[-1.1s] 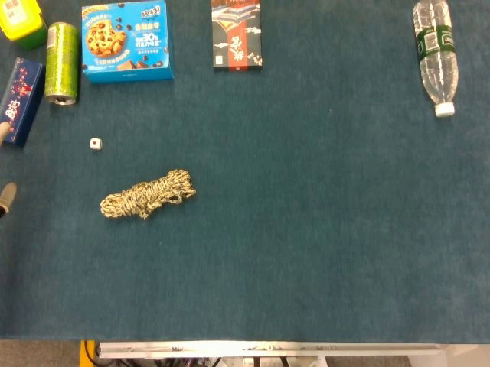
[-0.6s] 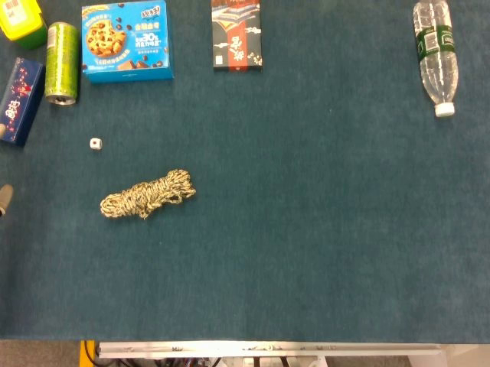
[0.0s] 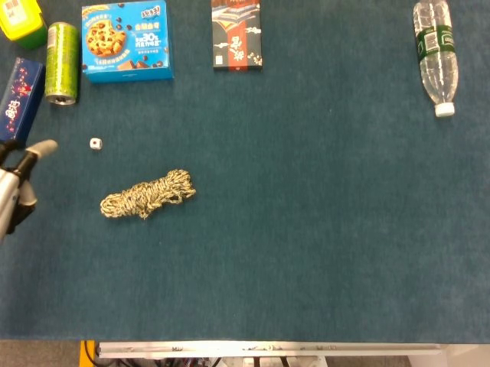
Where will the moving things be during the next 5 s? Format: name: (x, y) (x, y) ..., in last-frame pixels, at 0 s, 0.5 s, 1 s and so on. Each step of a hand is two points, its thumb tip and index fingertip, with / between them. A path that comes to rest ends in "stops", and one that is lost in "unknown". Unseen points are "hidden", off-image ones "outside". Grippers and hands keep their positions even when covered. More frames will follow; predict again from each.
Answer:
five-fingered robot hand: (23, 180)/(54, 145) (50, 166)/(78, 160) (61, 157)/(86, 155) (59, 154)/(82, 150) (64, 153)/(87, 149) (76, 155)/(98, 151) (78, 156)/(100, 152) (79, 156)/(100, 152) (76, 154)/(98, 150) (74, 152)/(95, 148) (73, 149)/(93, 144)

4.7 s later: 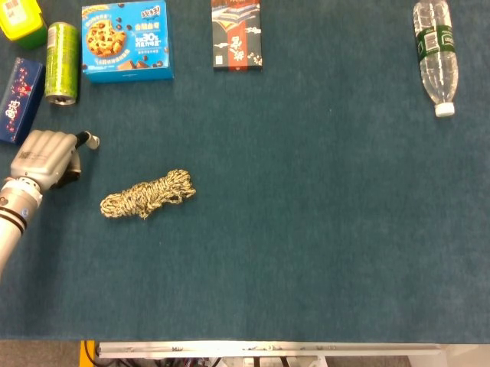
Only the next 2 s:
small white die: (93, 142) (92, 139) (92, 134) stops
five-fingered robot hand: (73, 151)/(94, 147) (72, 147)/(92, 142) (72, 142)/(92, 138) (71, 146)/(93, 128) (38, 163)/(55, 122)

